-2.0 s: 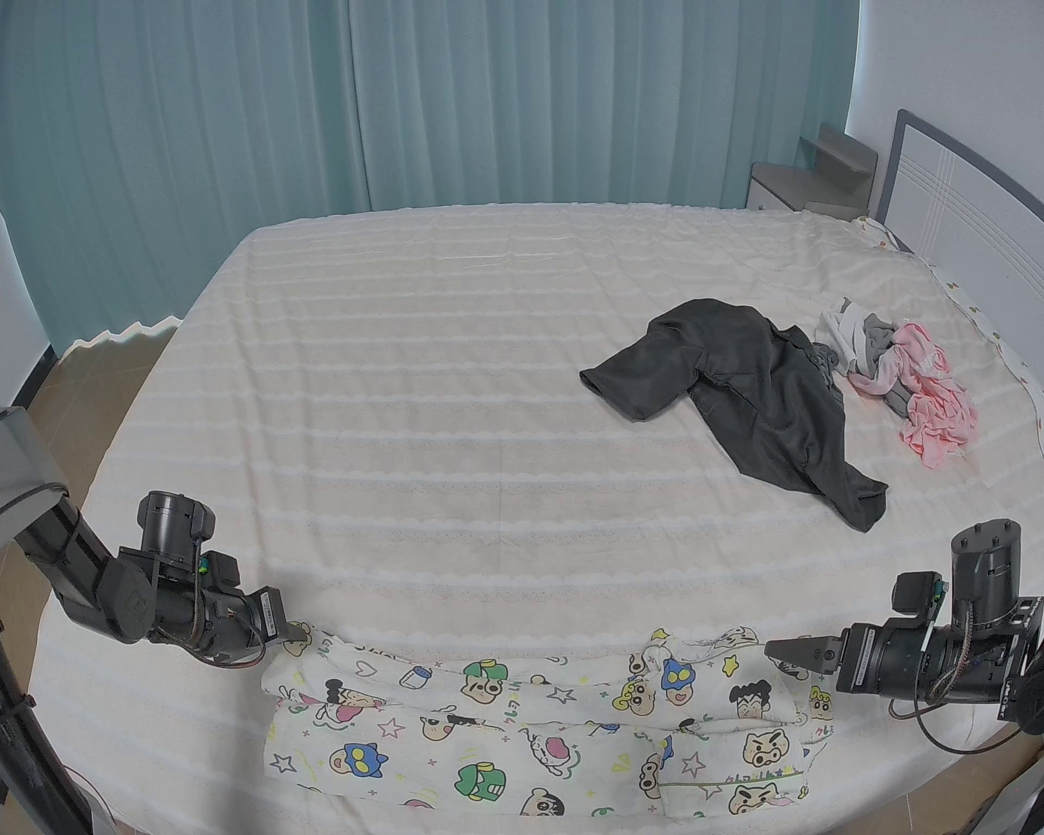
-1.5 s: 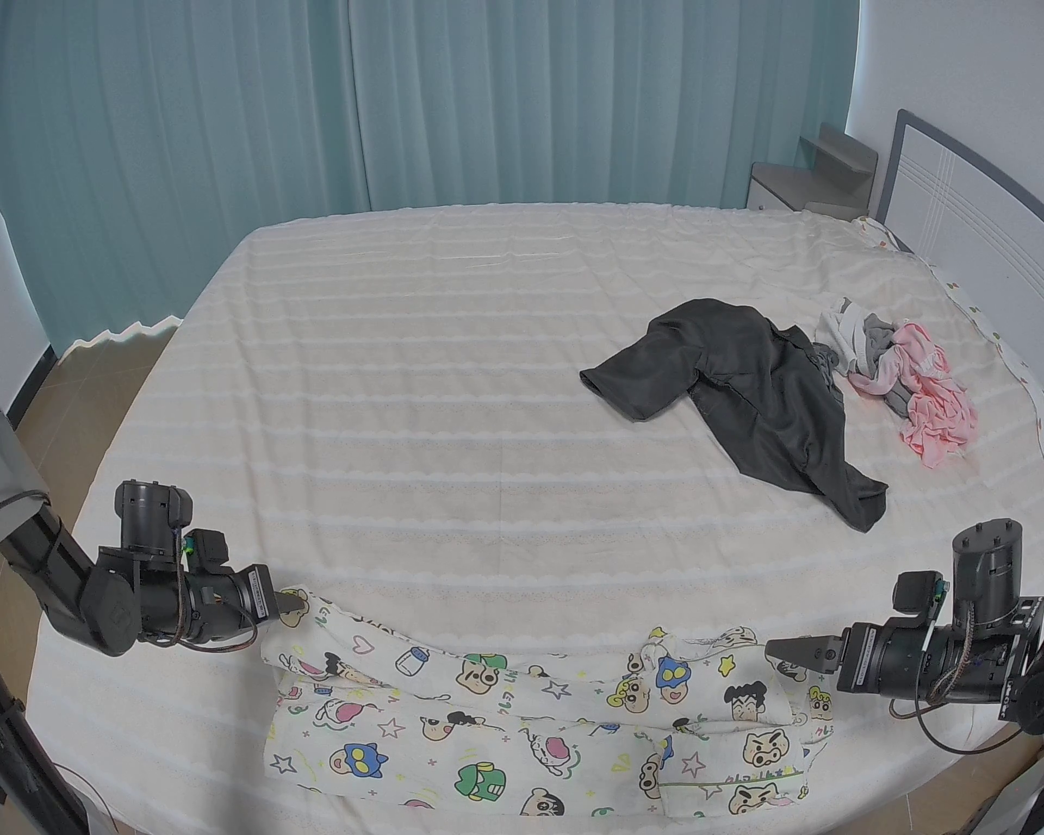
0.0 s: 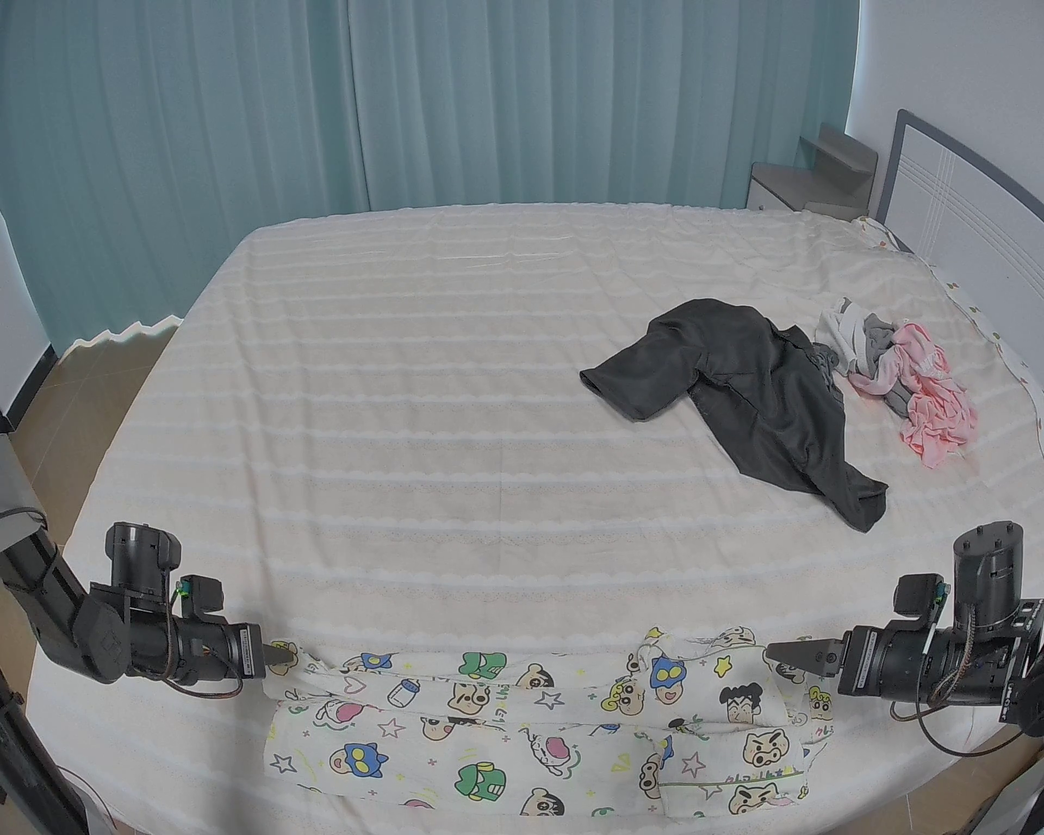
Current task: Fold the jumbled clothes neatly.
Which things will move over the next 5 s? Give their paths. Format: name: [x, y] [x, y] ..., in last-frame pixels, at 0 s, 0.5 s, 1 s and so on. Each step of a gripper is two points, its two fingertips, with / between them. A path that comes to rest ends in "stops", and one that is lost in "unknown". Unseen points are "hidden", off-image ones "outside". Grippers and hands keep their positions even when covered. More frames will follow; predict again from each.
robot's left gripper: [285, 652]/[287, 651] [279, 677]/[296, 677] [248, 662]/[306, 659] [225, 595]/[285, 578] [292, 613]/[357, 583] [333, 671]/[406, 657] [312, 696]/[387, 685] [257, 666]/[329, 656] [238, 667]/[306, 663] [266, 684]/[334, 683] [283, 704]/[347, 708]

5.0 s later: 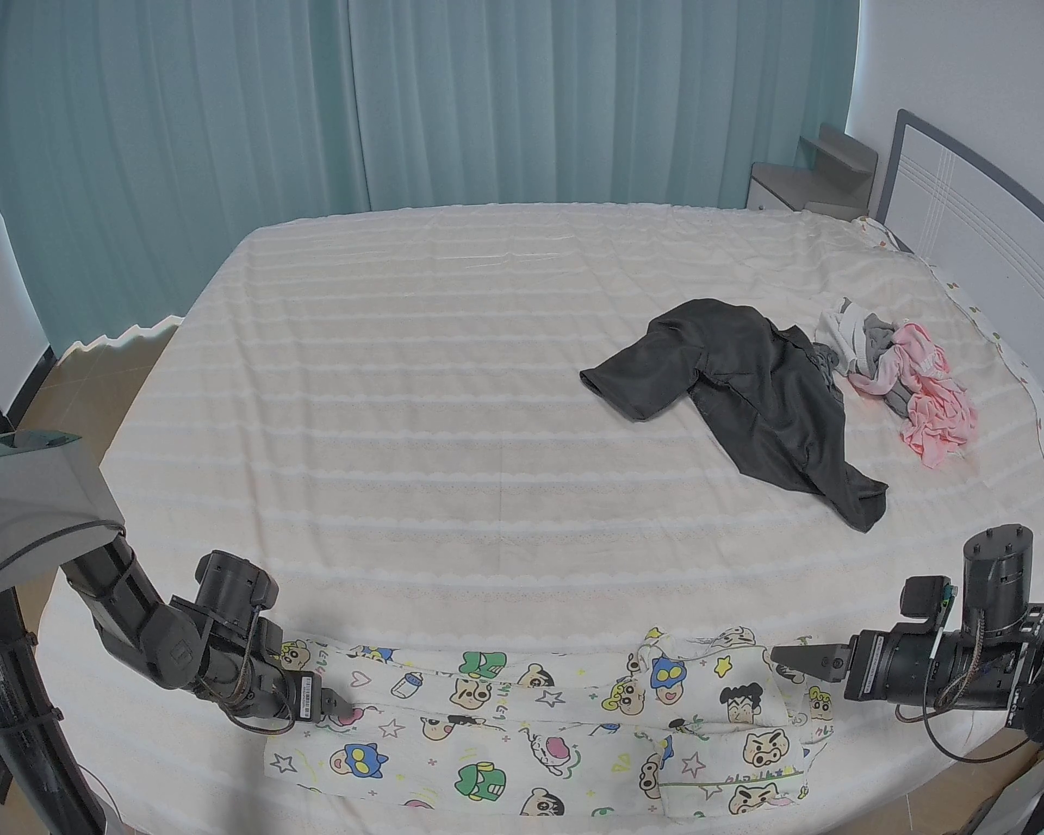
white cartoon-print shirt: [550, 729] [548, 728] [546, 727] [545, 726] [546, 726] [546, 727] [547, 727] [547, 727] [537, 725] [511, 718] [448, 703]
robot's left gripper: [283, 704]/[347, 708] [311, 712]/[314, 712] [269, 690]/[272, 690] [278, 688]/[281, 688] [250, 672]/[319, 667] [267, 661]/[337, 655] [287, 703]/[352, 705] [315, 705]/[319, 705] [285, 687]/[288, 687] [254, 663]/[257, 663] [184, 620]/[187, 618]

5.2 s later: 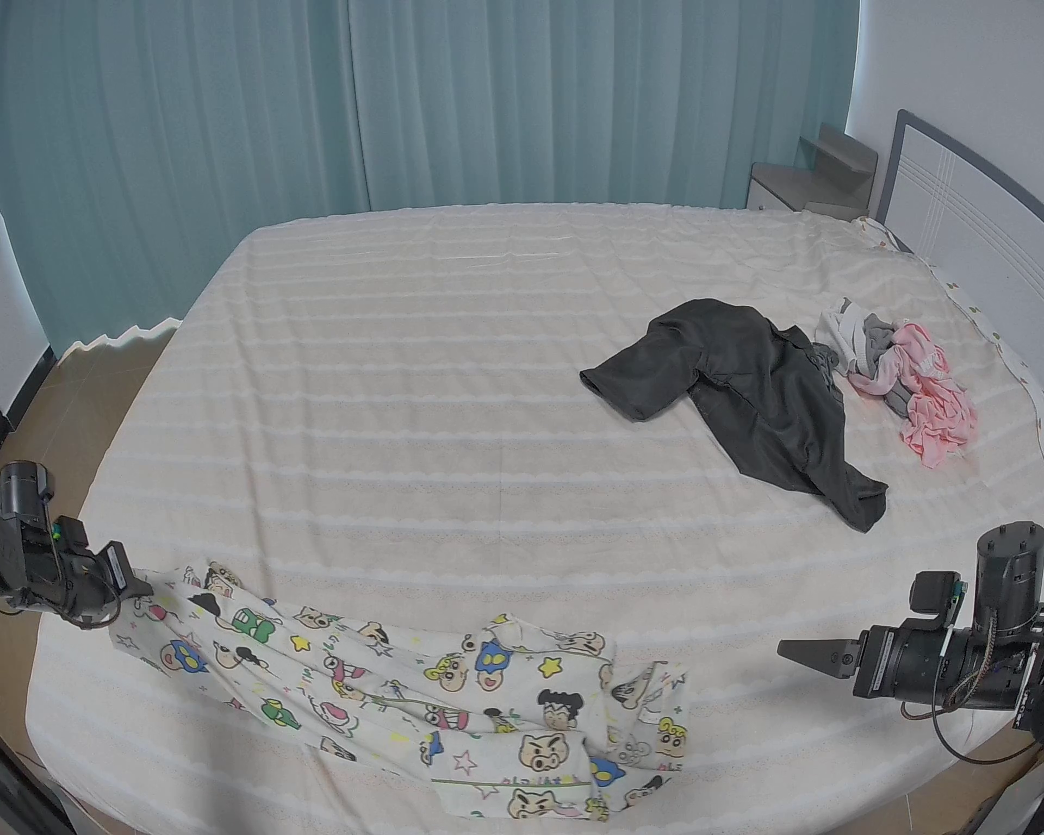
white cartoon-print shirt: [414, 695] [393, 689] [386, 687] [431, 699] [458, 706] [458, 705] [458, 705] [471, 696] [493, 681] [515, 666] [529, 665]
robot's left gripper: [144, 592]/[147, 590] [110, 560]/[112, 558] [209, 557]/[212, 555] [396, 621]/[401, 620] [497, 695]/[531, 693] [459, 679]/[563, 666] [321, 609]/[395, 557] [236, 681]/[265, 629] [222, 690]/[234, 636] [210, 667]/[214, 601] [222, 681]/[228, 615]
robot's right gripper: [783, 637]/[835, 642] [783, 636]/[836, 641] [784, 635]/[836, 641] [784, 634]/[837, 640] [784, 635]/[837, 640] [784, 635]/[837, 641] [766, 634]/[821, 635] [653, 627]/[737, 613] [518, 604]/[624, 585] [476, 600]/[581, 574] [462, 586]/[565, 560]

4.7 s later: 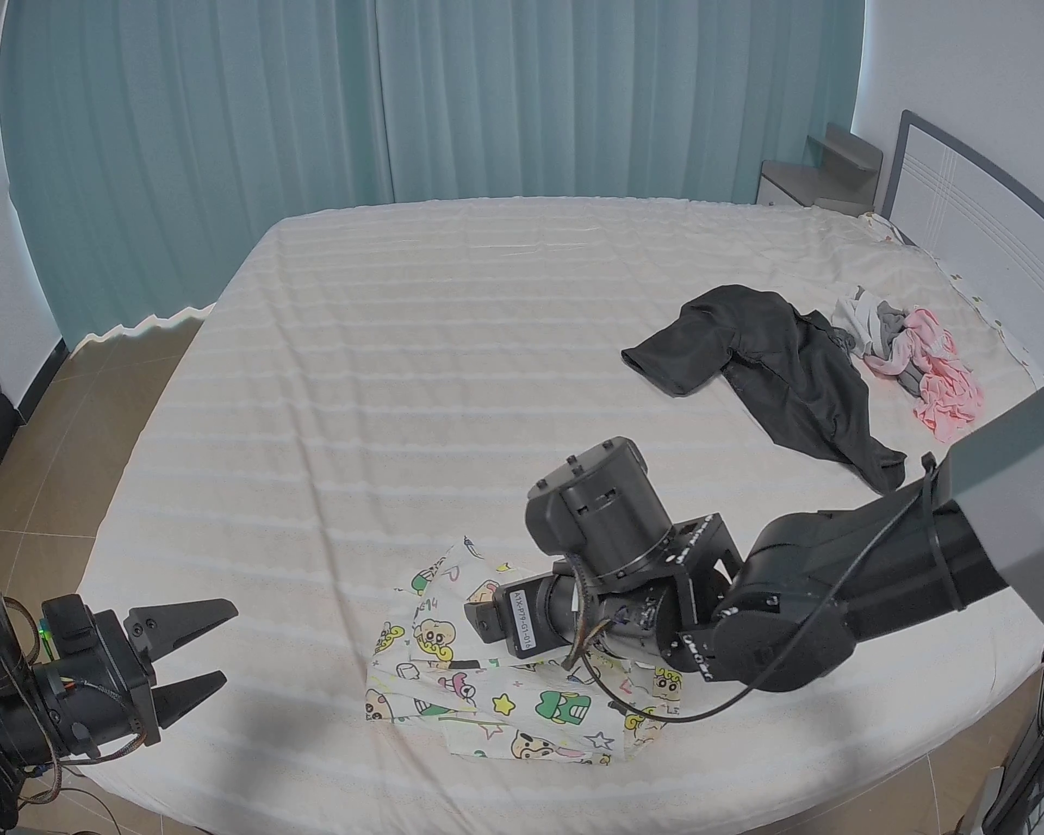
white cartoon-print shirt: [524, 660] [532, 669] [528, 665] [590, 664] [607, 677] [607, 677] [607, 677] [607, 677] [622, 680] [641, 685] [656, 688]
robot's right gripper: [469, 597]/[572, 569] [462, 587]/[562, 564] [467, 595]/[563, 573] [470, 593]/[565, 571] [509, 614]/[598, 585] [578, 644]/[662, 608] [657, 614]/[741, 585] [561, 610]/[652, 577] [541, 622]/[631, 588] [536, 625]/[625, 589] [563, 648]/[644, 605]

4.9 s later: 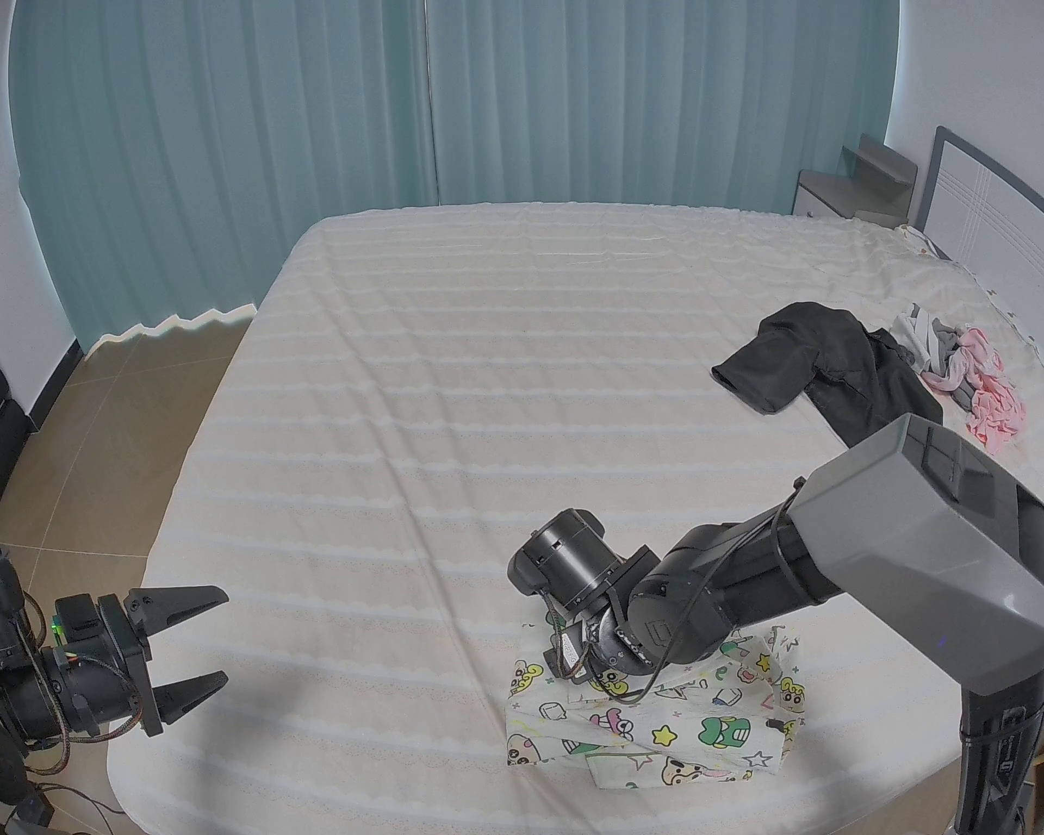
robot's right gripper: [560, 643]/[643, 601] [599, 651]/[677, 606] [695, 626]/[773, 582] [746, 567]/[823, 539] [710, 585]/[789, 571] [690, 661]/[764, 670] [709, 672]/[780, 682] [706, 674]/[775, 685] [737, 686]/[740, 687] [771, 670]/[774, 671] [797, 662]/[800, 663]

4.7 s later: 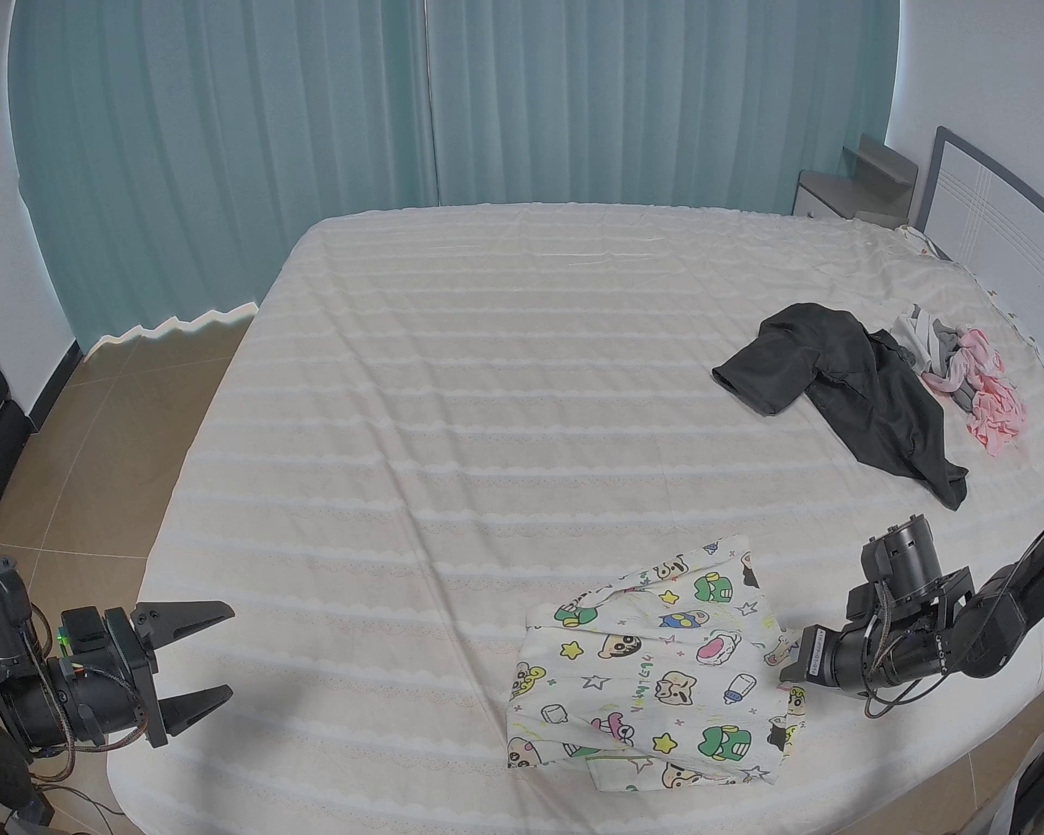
robot's left gripper: [225, 688]/[222, 612] [225, 688]/[222, 612] [225, 688]/[222, 612] [226, 690]/[223, 613] [227, 690]/[224, 613] [228, 691]/[225, 614] [228, 691]/[225, 614] [227, 691]/[225, 614] [232, 688]/[231, 612] [310, 639]/[345, 591] [455, 660]/[520, 644]
robot's right gripper: [780, 668]/[783, 668] [807, 654]/[810, 655] [757, 637]/[806, 660] [718, 667]/[777, 694] [706, 692]/[772, 712] [689, 677]/[749, 700] [737, 653]/[740, 655] [774, 613]/[777, 615] [769, 619]/[798, 639] [761, 644]/[815, 669] [756, 669]/[809, 685]

